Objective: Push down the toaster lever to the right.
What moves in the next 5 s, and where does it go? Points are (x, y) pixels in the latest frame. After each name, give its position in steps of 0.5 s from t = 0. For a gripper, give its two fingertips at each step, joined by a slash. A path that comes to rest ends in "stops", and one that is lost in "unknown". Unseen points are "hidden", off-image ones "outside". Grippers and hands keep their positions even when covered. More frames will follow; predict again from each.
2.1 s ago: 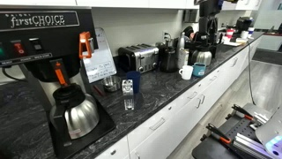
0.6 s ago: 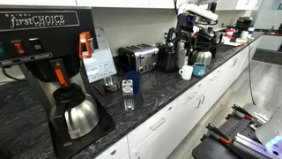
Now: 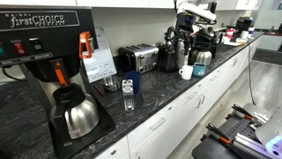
gripper: (185, 55)/(170, 51) (168, 51)/(156, 44) (165, 52)/(154, 45) (164, 51)/(154, 43) (162, 51)/(154, 43) (160, 48)/(157, 44) (158, 47)/(158, 47) (158, 50)/(158, 50) (157, 50)/(157, 50) (154, 52)/(154, 52) (155, 52)/(155, 52)

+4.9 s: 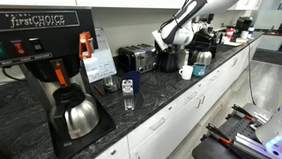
gripper: (155, 52)/(155, 52) (155, 53)/(155, 53) (155, 56)/(155, 56) (155, 58)/(155, 58) (155, 59)/(155, 59) (155, 60)/(155, 60) (156, 60)/(155, 60) (156, 61)/(156, 61) (155, 61)/(155, 60) (154, 60)/(154, 60) (153, 57)/(152, 57)

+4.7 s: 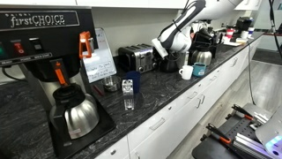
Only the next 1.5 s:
gripper: (153, 60)/(153, 60) (150, 54)/(150, 54) (148, 57)/(147, 56) (150, 59)/(147, 55)

